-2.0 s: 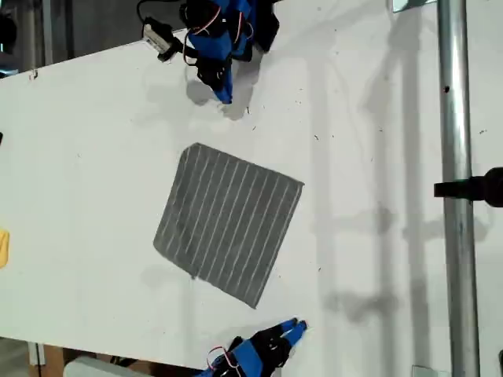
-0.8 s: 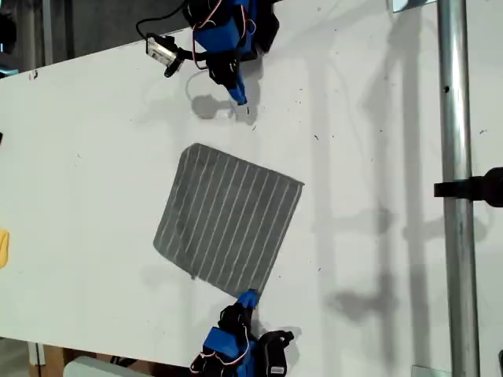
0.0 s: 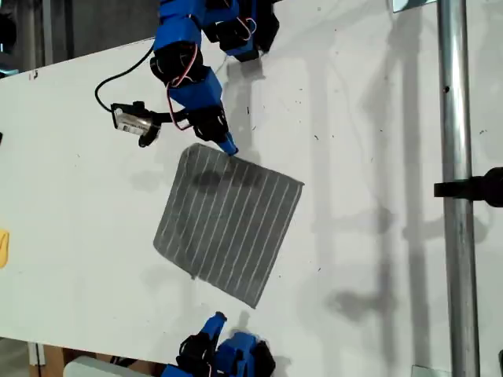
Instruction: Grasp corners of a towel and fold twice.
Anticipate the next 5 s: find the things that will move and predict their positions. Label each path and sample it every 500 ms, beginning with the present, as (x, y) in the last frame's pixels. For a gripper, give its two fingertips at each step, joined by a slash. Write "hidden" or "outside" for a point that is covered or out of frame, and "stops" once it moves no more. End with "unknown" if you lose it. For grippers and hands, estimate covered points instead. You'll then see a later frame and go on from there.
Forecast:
robot's left gripper: (223, 312)/(223, 312) (220, 303)/(220, 303) (219, 302)/(219, 302) (217, 299)/(217, 299) (217, 297)/(217, 297) (217, 297)/(217, 297) (217, 289)/(217, 289) (222, 287)/(229, 268) (244, 292)/(249, 273) (248, 292)/(252, 274) (247, 288)/(248, 283)
robot's right gripper: (230, 154)/(230, 154) (253, 181)/(246, 172) (267, 180)/(251, 168) (275, 180)/(259, 168) (278, 184)/(264, 173) (278, 178)/(275, 176) (277, 176)/(277, 176) (279, 174)/(278, 173) stops

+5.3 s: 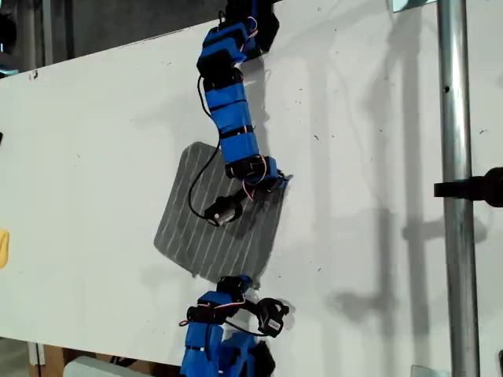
gray striped towel: (222, 217) (231, 207) (240, 197) (227, 195) (213, 194) (204, 193) (209, 195) stops
robot's left gripper: (247, 284)/(247, 283) (254, 267)/(254, 266) (263, 258)/(264, 257) (228, 248)/(228, 247) (177, 244)/(178, 243) (175, 244)/(176, 243) (180, 243)/(180, 242) (187, 249)/(189, 244) (188, 264)/(192, 253) (173, 279)/(175, 269) (193, 303)/(193, 294)
robot's right gripper: (280, 172)/(280, 171) (282, 159)/(282, 159) (283, 155)/(283, 154) (246, 147)/(246, 146) (202, 142)/(201, 142) (187, 138)/(187, 138) (220, 141)/(220, 141) (228, 142)/(228, 141) (228, 139)/(224, 128) (209, 111)/(206, 92) (226, 88)/(229, 69)

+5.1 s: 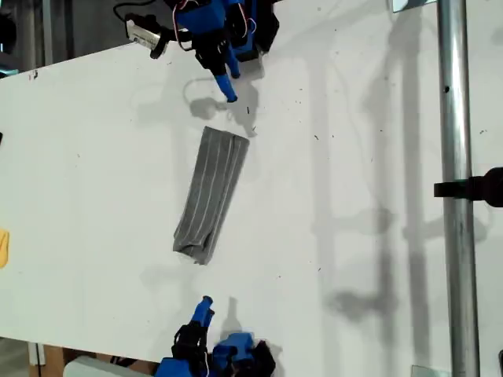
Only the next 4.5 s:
gray striped towel: (211, 195) (211, 195) (211, 195) (210, 196) (208, 203) (222, 166) (231, 140) (226, 166) (222, 169) (222, 169)
robot's left gripper: (207, 306)/(206, 299) (261, 299)/(261, 297) (265, 295)/(266, 294) (268, 298)/(268, 297) (268, 299)/(268, 297) (268, 299)/(268, 297) (268, 299)/(268, 297) (268, 299)/(269, 297) (271, 297)/(271, 296) (266, 297)/(266, 296)
robot's right gripper: (233, 83)/(237, 64) (239, 83)/(242, 55) (234, 102)/(242, 71) (231, 133)/(238, 102) (220, 151)/(221, 144) (228, 120)/(228, 119) (222, 102)/(223, 101) (213, 154)/(214, 150) (172, 167)/(179, 150) (210, 108)/(210, 108)

